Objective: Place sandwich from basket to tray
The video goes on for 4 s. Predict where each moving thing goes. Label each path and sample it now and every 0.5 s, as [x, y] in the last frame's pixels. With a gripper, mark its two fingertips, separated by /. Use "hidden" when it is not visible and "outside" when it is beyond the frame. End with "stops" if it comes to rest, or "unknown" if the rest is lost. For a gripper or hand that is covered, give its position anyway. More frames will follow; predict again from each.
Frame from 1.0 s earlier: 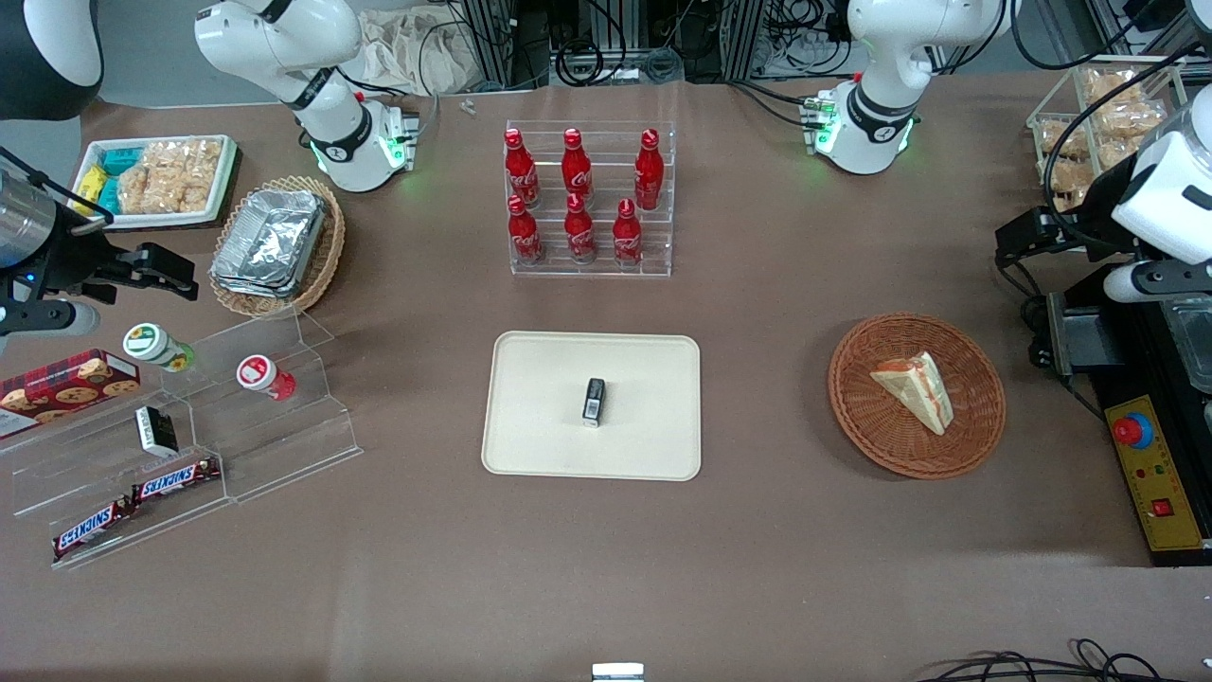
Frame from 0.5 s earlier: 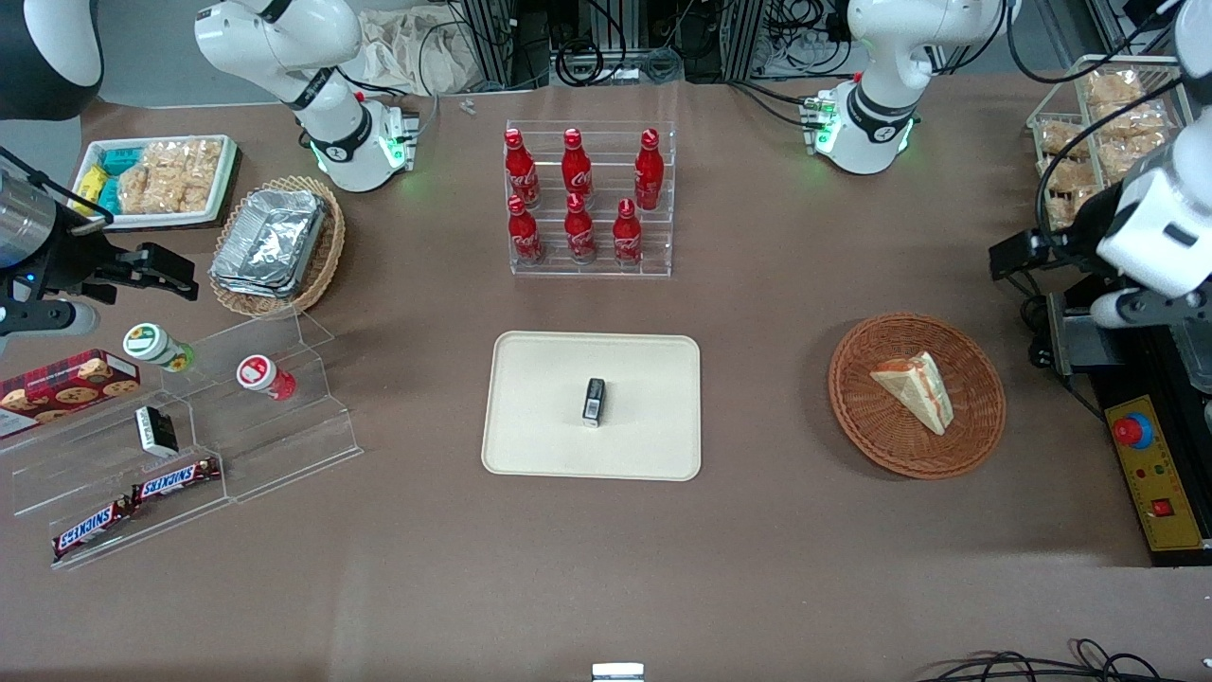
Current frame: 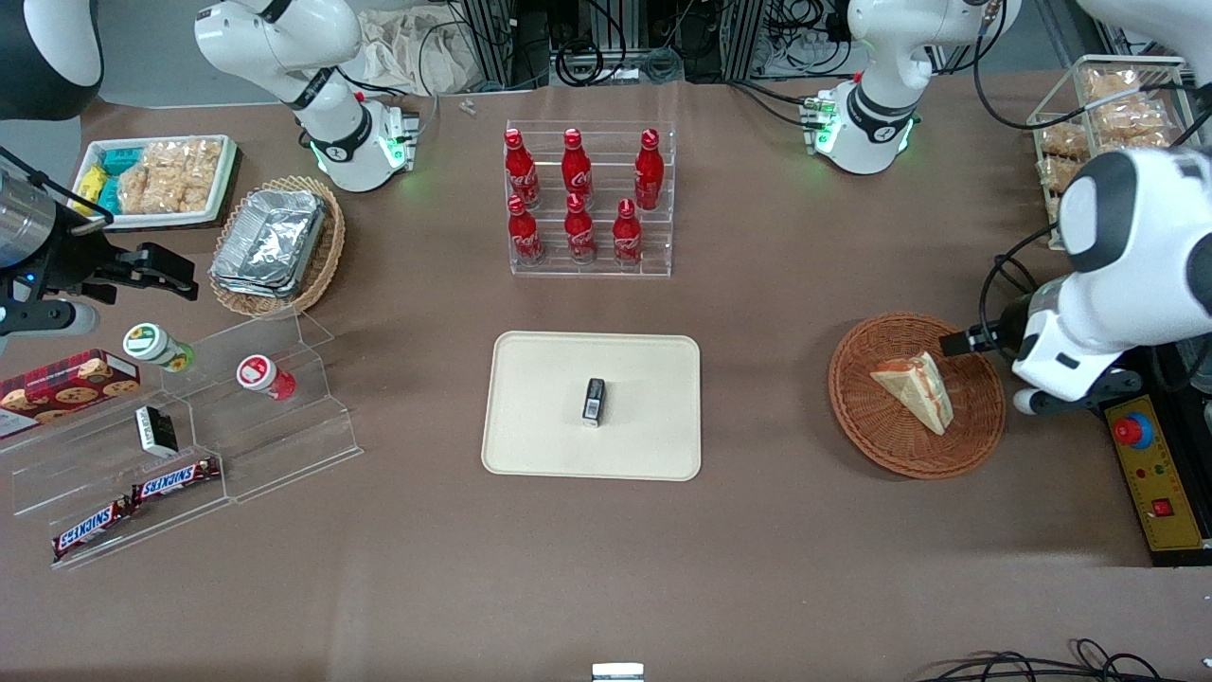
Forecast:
triangular sandwich: [917, 390] [917, 390] [917, 390] [926, 396] [795, 390] [683, 404] stops
gripper: [946, 352]/[1006, 337] [907, 390]/[953, 366] [896, 399]/[930, 375] [915, 395]/[931, 384] [786, 382]/[797, 377] [672, 384]/[681, 383] [670, 398]/[683, 398] [651, 406]/[703, 405] [776, 371]/[842, 365]

